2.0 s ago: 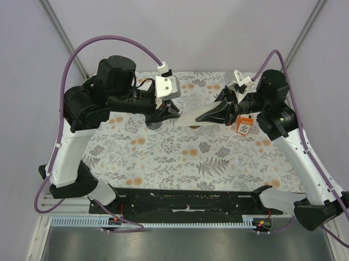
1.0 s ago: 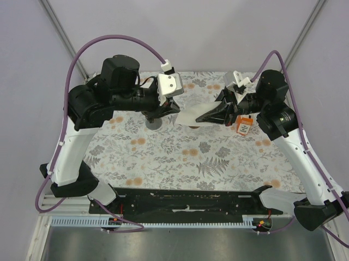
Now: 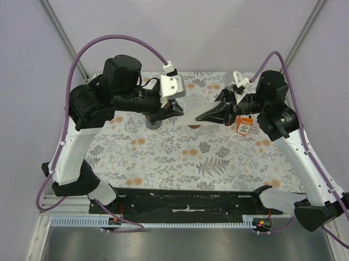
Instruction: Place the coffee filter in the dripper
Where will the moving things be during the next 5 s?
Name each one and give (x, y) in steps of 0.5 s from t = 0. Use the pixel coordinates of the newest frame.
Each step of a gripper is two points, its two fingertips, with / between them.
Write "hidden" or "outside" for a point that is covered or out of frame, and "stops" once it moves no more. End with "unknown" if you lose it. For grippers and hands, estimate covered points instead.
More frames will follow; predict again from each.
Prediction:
white paper coffee filter: (195, 115) (201, 110) (224, 85) (204, 88) (203, 92) (196, 100) (188, 108) (185, 114) (184, 114) (185, 117) (189, 122)
robot's left gripper: (184, 112)/(184, 113) (180, 104)/(182, 114) (184, 87)/(192, 104) (195, 80)/(206, 94) (200, 86)/(200, 86) (190, 90)/(190, 90) (182, 104)/(182, 104) (180, 106)/(180, 106) (182, 109)/(182, 109) (183, 108)/(184, 117) (184, 107)/(185, 114)
robot's right gripper: (197, 117)/(197, 117) (202, 112)/(202, 112) (227, 86)/(227, 86) (204, 85)/(204, 85) (207, 86)/(207, 86) (206, 98)/(227, 78) (200, 128)/(205, 101) (201, 130)/(200, 104) (196, 114)/(195, 97) (190, 115)/(190, 115) (191, 122)/(191, 122)

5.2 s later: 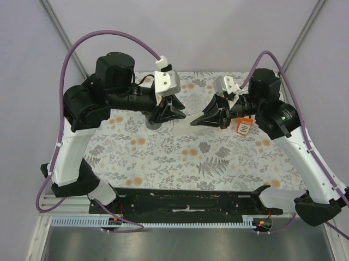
robot's left gripper: (185, 109)/(186, 116) (187, 116)/(187, 116) (186, 114)/(187, 118) (186, 113)/(187, 119) (185, 108)/(187, 119) (186, 114)/(186, 114) (187, 116)/(187, 116) (187, 117)/(187, 118) (187, 117)/(187, 117) (184, 111)/(184, 111) (183, 109)/(183, 109)

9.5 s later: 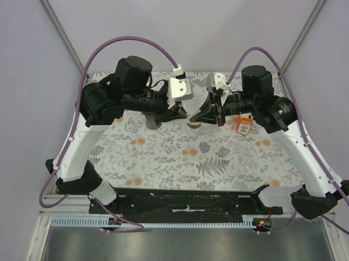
white paper coffee filter: (192, 116) (193, 115) (195, 114) (196, 113) (196, 112) (197, 113) (199, 118) (196, 114) (196, 113) (194, 112) (187, 115)
robot's left gripper: (187, 114)/(187, 116) (188, 115)/(188, 118) (188, 118)/(189, 120) (189, 120)/(189, 124) (190, 122)/(190, 124) (189, 121)/(189, 121) (187, 114)/(187, 114) (188, 118)/(188, 119) (189, 121)/(189, 121) (190, 118)/(190, 118) (176, 103)/(176, 103)
robot's right gripper: (190, 119)/(190, 119) (190, 119)/(190, 119) (190, 119)/(190, 119) (190, 119)/(190, 119) (190, 119)/(190, 119) (190, 118)/(190, 118) (190, 119)/(190, 119) (190, 120)/(190, 120) (190, 120)/(190, 120) (189, 118)/(189, 115) (188, 113)/(191, 102)

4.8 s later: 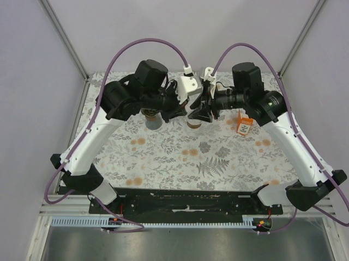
white paper coffee filter: (191, 110) (181, 122) (173, 132) (174, 132) (174, 132) (174, 132) (175, 134) (176, 145) (175, 154) (174, 158) (174, 162)
robot's left gripper: (186, 113)/(186, 113) (175, 101)/(175, 101) (168, 100)/(169, 101) (133, 92)/(138, 95) (130, 92)/(135, 95) (131, 92)/(136, 95) (132, 92)/(137, 95) (132, 91)/(137, 94) stops
robot's right gripper: (188, 116)/(190, 108) (187, 108)/(192, 97) (176, 131)/(180, 117) (164, 147)/(172, 133) (166, 142)/(176, 129) (169, 138)/(172, 135) (173, 145)/(175, 142) (177, 164)/(178, 159) (183, 154)/(192, 142) (183, 158)/(186, 153) (184, 157)/(184, 157)

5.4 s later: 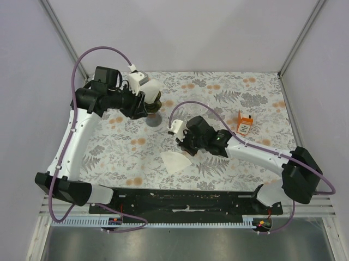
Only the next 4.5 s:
white paper coffee filter: (175, 162) (176, 161) (176, 160) (176, 157) (177, 130) (174, 107) (167, 102) (170, 105) (171, 113) (166, 118)
robot's left gripper: (143, 111)/(147, 115) (143, 115)/(148, 119) (142, 115)/(147, 119) (142, 113)/(147, 117) (144, 105)/(150, 113) (156, 101)/(160, 116) (162, 105)/(164, 112) (163, 112)/(163, 112) (157, 114)/(157, 114) (155, 113)/(155, 113)
robot's right gripper: (182, 149)/(182, 149) (170, 165)/(176, 149) (171, 167)/(179, 153) (169, 157)/(169, 157) (171, 121)/(171, 121) (166, 103)/(166, 103) (163, 103)/(163, 103) (161, 110)/(170, 95) (180, 130)/(183, 103) (171, 128)/(171, 122)

